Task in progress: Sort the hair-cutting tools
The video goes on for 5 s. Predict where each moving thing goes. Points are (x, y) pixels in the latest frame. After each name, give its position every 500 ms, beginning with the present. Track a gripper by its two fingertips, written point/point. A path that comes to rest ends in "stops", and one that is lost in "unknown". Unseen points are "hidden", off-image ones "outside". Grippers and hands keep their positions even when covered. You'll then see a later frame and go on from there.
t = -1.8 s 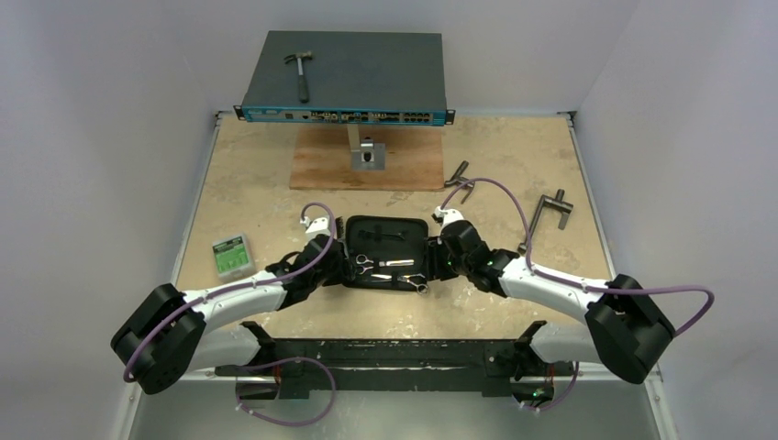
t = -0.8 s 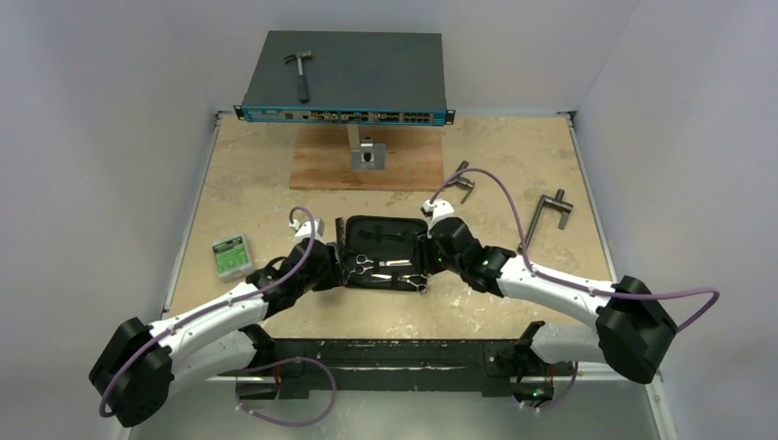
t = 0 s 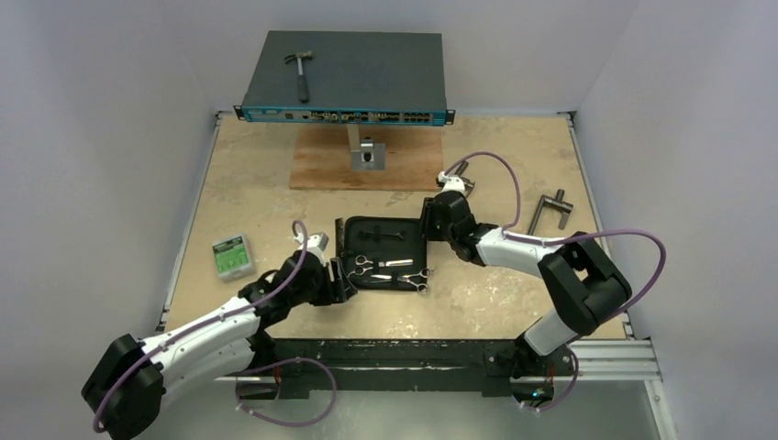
silver hair scissors: (400, 281) (392, 286) (384, 291) (384, 292) stops
black hair clip: (383, 233) (392, 239) (401, 244) stops
robot's left gripper: (338, 292)/(355, 290) (345, 286)/(362, 284) (350, 273)/(366, 270) (350, 271)/(366, 268) (349, 271)/(363, 269) (348, 273)/(361, 270) (348, 273)/(361, 270) (348, 273)/(361, 270) (345, 269)/(358, 265) (343, 255)/(351, 252) (344, 259)/(346, 258)
robot's right gripper: (418, 225)/(428, 225) (431, 236)/(433, 236) (435, 269)/(437, 269) (418, 260)/(431, 258) (379, 299)/(398, 287) (378, 298)/(393, 289) (380, 292)/(382, 290) (380, 295)/(390, 288) (384, 295)/(393, 289) stops

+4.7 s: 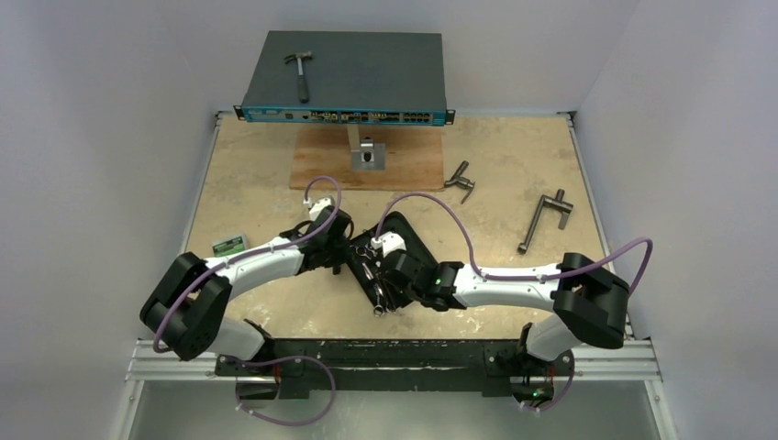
robot's right gripper: (386, 295)/(395, 289) (386, 297)/(395, 291) (387, 301)/(396, 294) (381, 309)/(390, 301) (380, 308)/(390, 300) (377, 310)/(387, 303) (379, 313)/(387, 308) (383, 308)/(386, 307) (378, 296)/(389, 289) (381, 295)/(391, 288) (387, 296)/(394, 292)

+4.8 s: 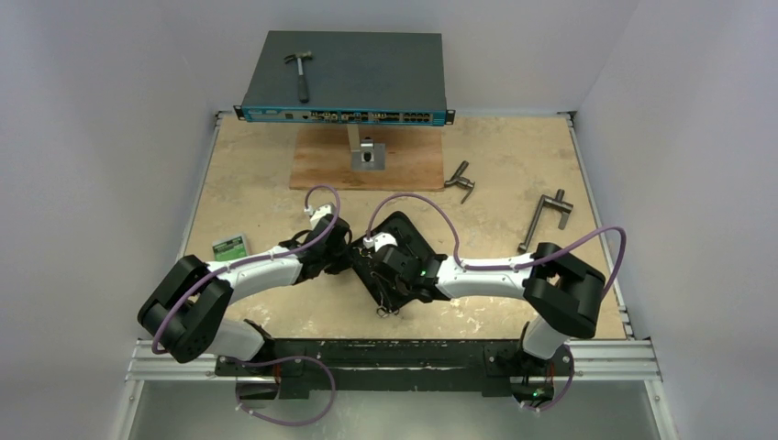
silver hair scissors: (381, 290) (382, 289) (383, 288) (382, 286) (382, 285) (384, 283) (387, 280) (391, 277) (389, 276) (379, 277) (376, 277)
robot's right gripper: (386, 296)/(394, 291) (390, 295)/(392, 294) (389, 294)/(391, 292) (388, 290)/(389, 289) (386, 287)/(388, 286) (386, 285)/(387, 284) (384, 278)/(386, 277) (395, 276)/(400, 273) (399, 270)/(412, 263) (428, 240)/(451, 239) (399, 262)/(421, 252)

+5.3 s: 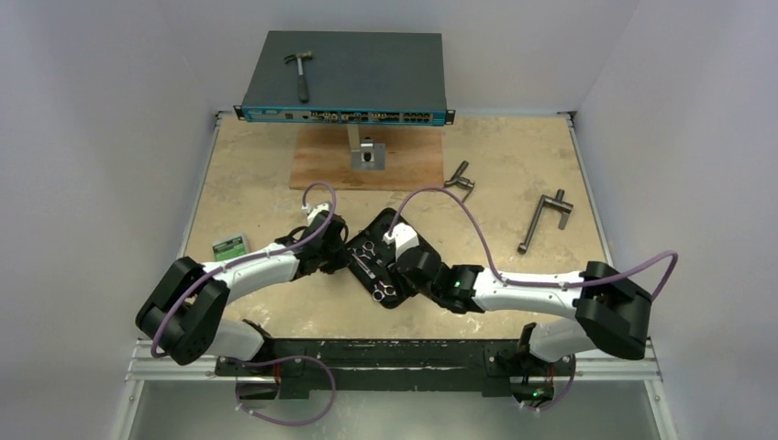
robot's right gripper: (392, 279)/(406, 269) (383, 295)/(396, 283) (384, 297)/(394, 287) (381, 291)/(392, 281) (381, 296)/(393, 285) (381, 294)/(390, 286) (392, 289)/(402, 283) (404, 276)/(417, 270) (406, 266)/(426, 260) (420, 229)/(445, 229) (425, 242)/(437, 243)

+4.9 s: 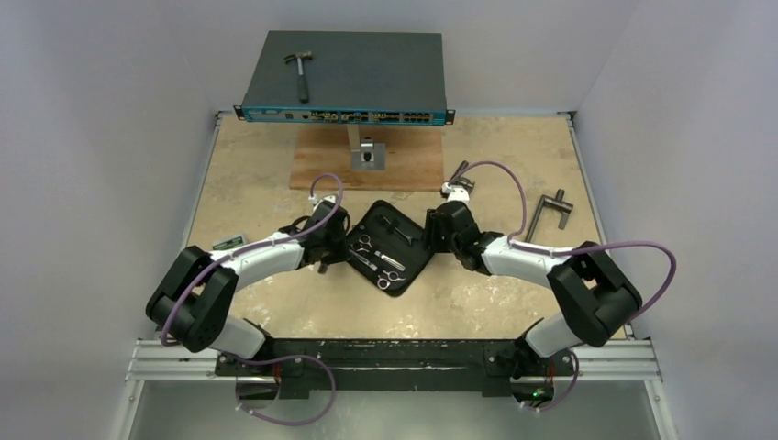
black open tool case: (389, 248) (389, 253) (377, 261) (376, 266) (374, 269) stops
silver thinning shears: (381, 254) (378, 256) (366, 262) (366, 267) (364, 271) stops
silver hair scissors: (376, 270) (371, 270) (355, 276) (356, 281) (355, 284) (355, 286) (355, 286) stops
black hair clip: (396, 231) (401, 239) (393, 250) (393, 255) (390, 257) stops
black comb: (332, 247) (332, 247) (329, 248) hidden (356, 243) (356, 243) (356, 243) (351, 241) (343, 236) stops
robot's left gripper: (348, 256)/(349, 256) (347, 249)/(348, 249) (338, 251)/(356, 247) (347, 265)/(367, 263) (346, 287)/(367, 284) (346, 293)/(366, 290) (354, 295)/(367, 293) (351, 292)/(369, 290) (332, 268)/(351, 264) (339, 274)/(357, 271) (338, 275)/(356, 272)
robot's right gripper: (423, 238)/(437, 238) (431, 255)/(433, 255) (419, 274)/(421, 274) (419, 276)/(421, 276) (416, 280)/(418, 280) stops

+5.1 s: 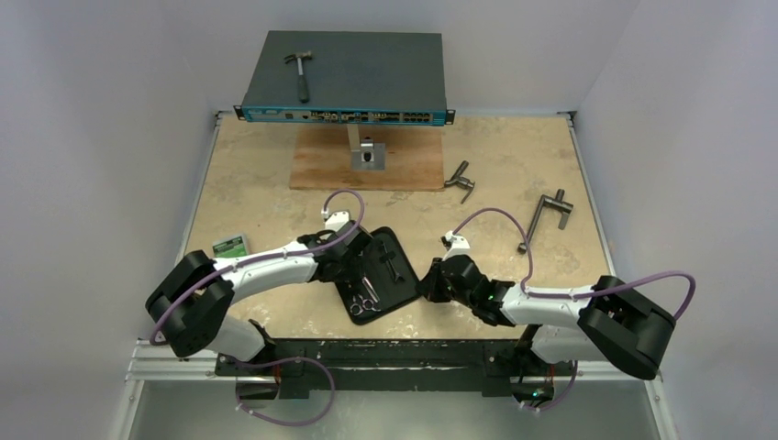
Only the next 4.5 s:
black open tool case: (373, 275) (373, 275) (372, 277) (374, 278) (378, 276) (379, 276) (379, 276) (383, 279) (392, 284) (394, 286)
silver thinning shears: (365, 276) (365, 276) (364, 278) (365, 280) (368, 280) (370, 280) (370, 280) (374, 282) (382, 287) (384, 288)
silver hair scissors: (355, 292) (355, 292) (355, 295) (357, 296) (362, 296) (363, 295) (363, 295) (367, 297) (373, 302) (374, 303)
black hair clip: (390, 263) (390, 263) (389, 263) (389, 263) (392, 262) (393, 261) (393, 261) (398, 264) (408, 271) (411, 272)
black comb: (345, 231) (345, 231) hidden hidden (328, 255) (328, 255) (328, 255) (330, 257) (337, 257) (339, 258)
robot's left gripper: (339, 274)/(358, 271) (342, 271)/(360, 269) (331, 264)/(350, 261) (313, 258)/(335, 251) (301, 258)/(323, 247) (301, 258)/(325, 250) (302, 262)/(323, 254) (320, 264)/(337, 258) (334, 263)/(348, 259) (334, 262)/(338, 261)
robot's right gripper: (417, 286)/(419, 286) (417, 286)/(419, 286) (416, 286)/(418, 286) (421, 285)/(423, 285) (427, 274)/(449, 276) (427, 268)/(448, 269) stops

